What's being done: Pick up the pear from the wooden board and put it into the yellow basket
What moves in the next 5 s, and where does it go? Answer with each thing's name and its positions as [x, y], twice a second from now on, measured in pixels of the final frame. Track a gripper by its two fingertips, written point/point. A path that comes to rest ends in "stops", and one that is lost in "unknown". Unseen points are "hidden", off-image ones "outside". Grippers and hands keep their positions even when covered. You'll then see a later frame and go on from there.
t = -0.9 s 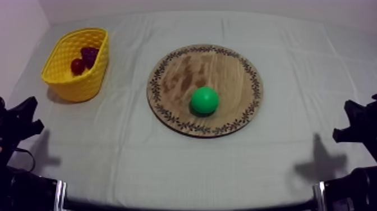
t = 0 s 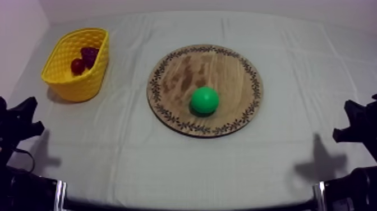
robot's left gripper: [37, 102]/[37, 102] [27, 77]/[27, 77] [40, 14]/[40, 14] outside [181, 33]/[181, 33] [183, 56]/[197, 65] [166, 68]/[202, 88] [172, 79]/[208, 96] [183, 93]/[217, 111] [187, 95]/[220, 113] [188, 93]/[217, 107]

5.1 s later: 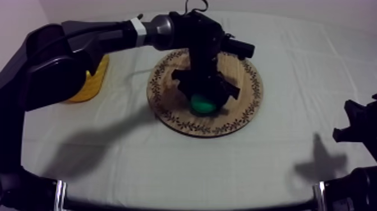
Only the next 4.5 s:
green round pear: [204, 100] [201, 95] [151, 72] [81, 38] [61, 51] [73, 67] [84, 71] stops
robot's left gripper: [189, 94]/[215, 106] [189, 88]/[212, 100] [145, 67]/[170, 79] [78, 39]/[102, 44] [56, 55]/[78, 54] [51, 51]/[83, 50] [48, 36]/[68, 33] [29, 43]/[31, 43] [29, 93]/[29, 93] [32, 99]/[32, 99]

